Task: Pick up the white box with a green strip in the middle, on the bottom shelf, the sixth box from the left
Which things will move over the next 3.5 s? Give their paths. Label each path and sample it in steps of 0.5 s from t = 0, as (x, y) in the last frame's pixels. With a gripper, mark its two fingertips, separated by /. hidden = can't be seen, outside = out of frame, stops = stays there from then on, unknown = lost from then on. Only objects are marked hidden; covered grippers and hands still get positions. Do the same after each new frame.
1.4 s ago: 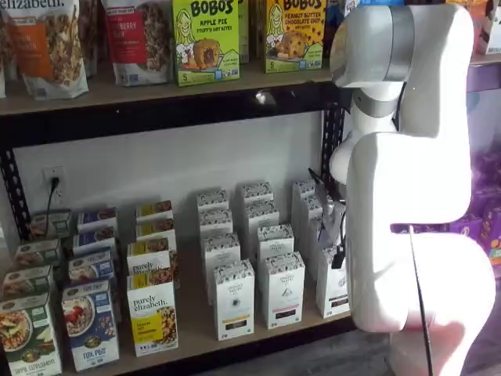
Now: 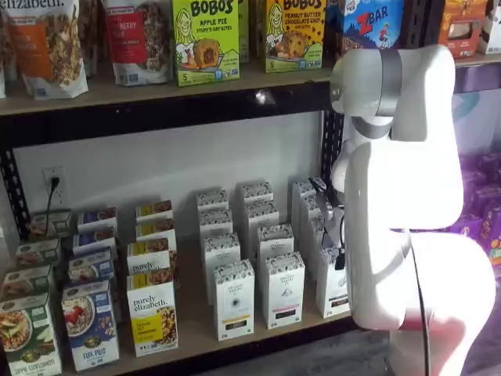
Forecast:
robot gripper: (339, 269)/(331, 252) (339, 276)/(332, 259) (339, 280)/(333, 264) (339, 281)/(334, 268) (338, 282)/(334, 269) (338, 282)/(334, 269) (342, 282)/(338, 269) (344, 283)/(340, 269)

